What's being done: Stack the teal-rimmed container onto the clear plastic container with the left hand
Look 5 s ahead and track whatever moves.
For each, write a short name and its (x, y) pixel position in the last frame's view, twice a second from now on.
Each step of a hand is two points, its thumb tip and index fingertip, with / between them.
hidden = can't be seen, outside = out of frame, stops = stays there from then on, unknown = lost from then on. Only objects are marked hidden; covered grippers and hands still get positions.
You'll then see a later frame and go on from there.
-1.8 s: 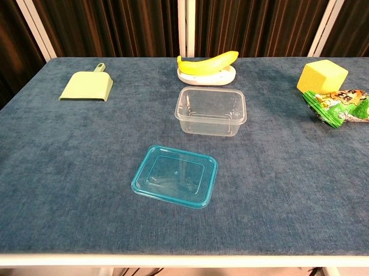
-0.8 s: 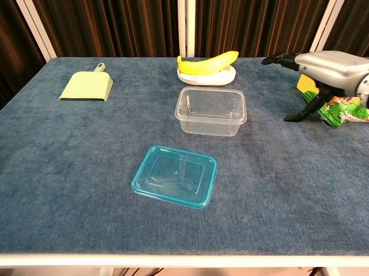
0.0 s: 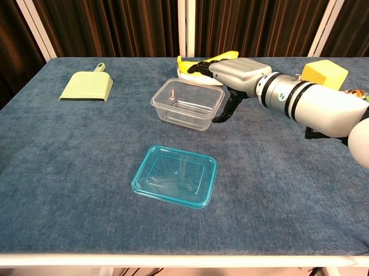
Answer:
teal transparent lid: (175, 175) (175, 175) (175, 175) (175, 175) (175, 175) (179, 173) (167, 147) (155, 98) (179, 84) (196, 91) (191, 94)
left robot hand: outside outside (79, 170)/(133, 107) (124, 195)/(174, 140) (128, 198)/(175, 146) (134, 194)/(177, 144) (124, 167)/(165, 119) (114, 116)/(155, 73) (140, 95)/(180, 63) (157, 98)/(197, 72) (154, 100)/(193, 75)
right robot hand: (213, 121)/(188, 71) (243, 106)/(218, 49) outside outside outside outside outside outside outside outside outside

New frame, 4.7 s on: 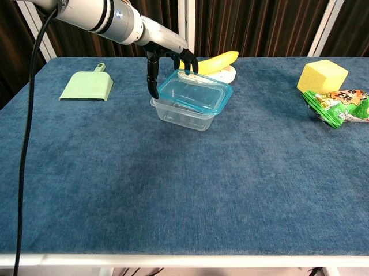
teal transparent lid: (195, 92) (189, 95) stops
left robot hand: (157, 98)/(197, 73) (152, 101)/(190, 77) (149, 103)/(187, 78) (152, 98)/(188, 76) (146, 99)/(186, 72) (148, 104)/(183, 79) (149, 109)/(181, 85) (150, 111)/(184, 83) (148, 131)/(188, 101) (153, 135)/(192, 105) (157, 136)/(196, 105)

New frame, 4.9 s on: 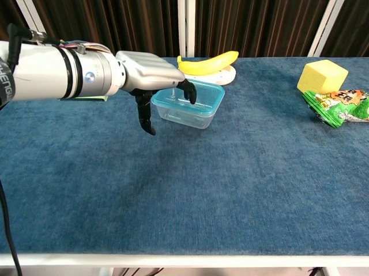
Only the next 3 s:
left robot hand: (155, 135)/(193, 103) (165, 141)/(205, 109) (165, 145)/(205, 113) (161, 135)/(199, 101) (151, 128)/(187, 94) (134, 134)/(167, 100) (123, 114)/(152, 76)

